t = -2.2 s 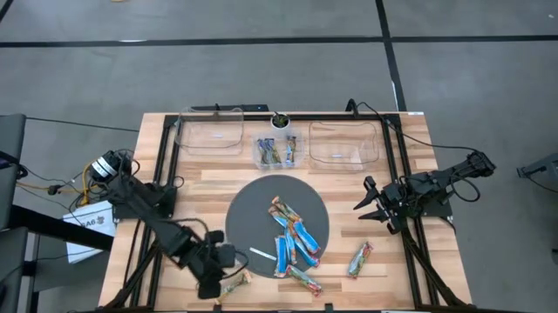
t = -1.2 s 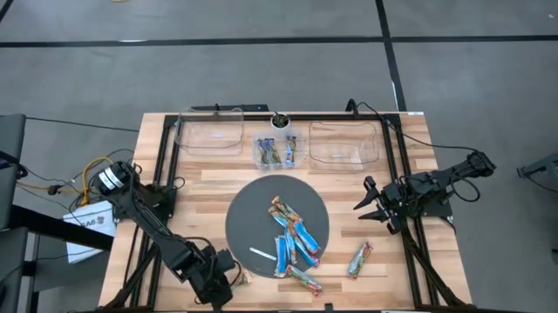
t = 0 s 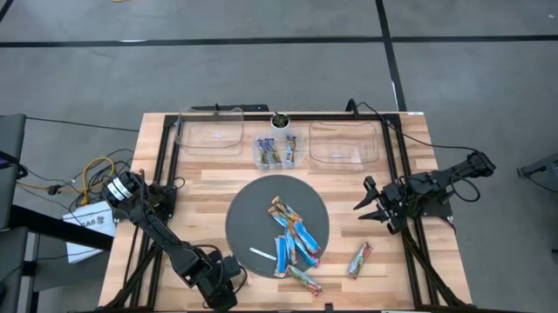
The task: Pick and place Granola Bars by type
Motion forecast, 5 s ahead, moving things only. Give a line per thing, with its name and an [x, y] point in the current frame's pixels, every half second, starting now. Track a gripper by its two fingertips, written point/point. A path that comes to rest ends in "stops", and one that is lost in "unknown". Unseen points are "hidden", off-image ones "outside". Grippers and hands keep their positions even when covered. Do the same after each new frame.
green granola bar: hidden hidden [251, 292] [256, 274] [251, 223] [244, 191] hidden hidden hidden hidden hidden
robot's left gripper: [232, 284]/[233, 290] [233, 286]/[233, 286] [251, 296]/[251, 297] [261, 274]/[261, 275] [262, 214]/[262, 214] [248, 181]/[248, 181] [226, 148]/[226, 149] [202, 132]/[202, 132] [196, 135]/[196, 135] [198, 129]/[198, 129] [194, 132]/[195, 132]

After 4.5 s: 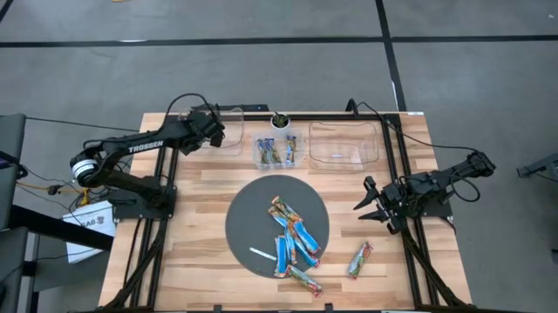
robot's left gripper: [198, 129]/[198, 129] [194, 132]/[195, 132] [195, 132]/[198, 132] [194, 132]/[199, 133] [195, 132]/[200, 133] [218, 125]/[222, 127] [258, 151]/[259, 156] [259, 199]/[257, 205] [264, 213]/[261, 218] [274, 211]/[271, 215] [278, 211]/[275, 216]

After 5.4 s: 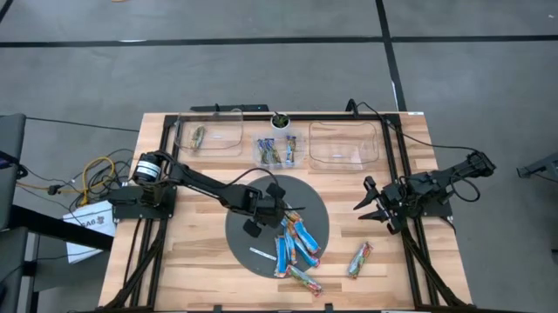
robot's left gripper: [276, 210]/[274, 214] [275, 212]/[275, 213] [273, 213]/[273, 213] [269, 213]/[269, 213] [273, 215]/[273, 215] [284, 213]/[281, 218] [290, 209]/[284, 218] [285, 212]/[279, 221] [283, 215]/[280, 219] [283, 218]/[282, 220] [286, 220]/[285, 221]

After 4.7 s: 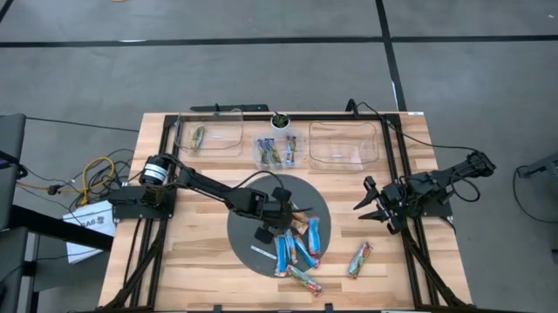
orange and blue granola bar: [292, 222] [291, 221] [283, 210] [264, 201] [247, 190] [235, 172] [222, 154] [212, 137] [207, 129] stops
robot's left gripper: [286, 218]/[285, 220] [289, 219]/[288, 220] [283, 210]/[283, 211] [262, 201]/[262, 202] [240, 194]/[240, 195] [229, 189]/[229, 190] [225, 166]/[226, 166] [210, 140]/[211, 140] [201, 130]/[202, 130] [204, 131]/[205, 131] [204, 134]/[205, 135]

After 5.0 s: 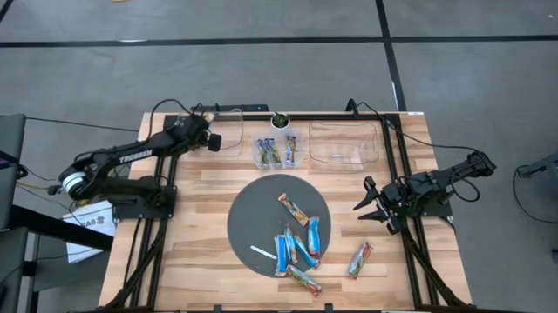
orange and blue granola bar: [207, 124] [209, 134] [210, 136] [211, 137] stops
robot's left gripper: [204, 134]/[205, 135] [204, 138]/[205, 139] [203, 138]/[207, 139] [206, 134]/[210, 136] [217, 133]/[220, 135] [240, 179]/[241, 183] [233, 232]/[231, 237] [239, 244]/[237, 249] [259, 241]/[257, 245] [273, 219]/[271, 223] [275, 199]/[274, 203]

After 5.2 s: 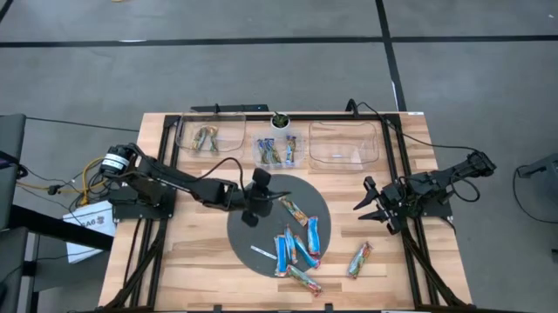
robot's left gripper: [275, 193]/[274, 197] [285, 193]/[283, 197] [293, 199]/[291, 203] [292, 200]/[287, 206] [292, 203]/[286, 209] [295, 204]/[289, 210] [295, 209]/[289, 214] stops

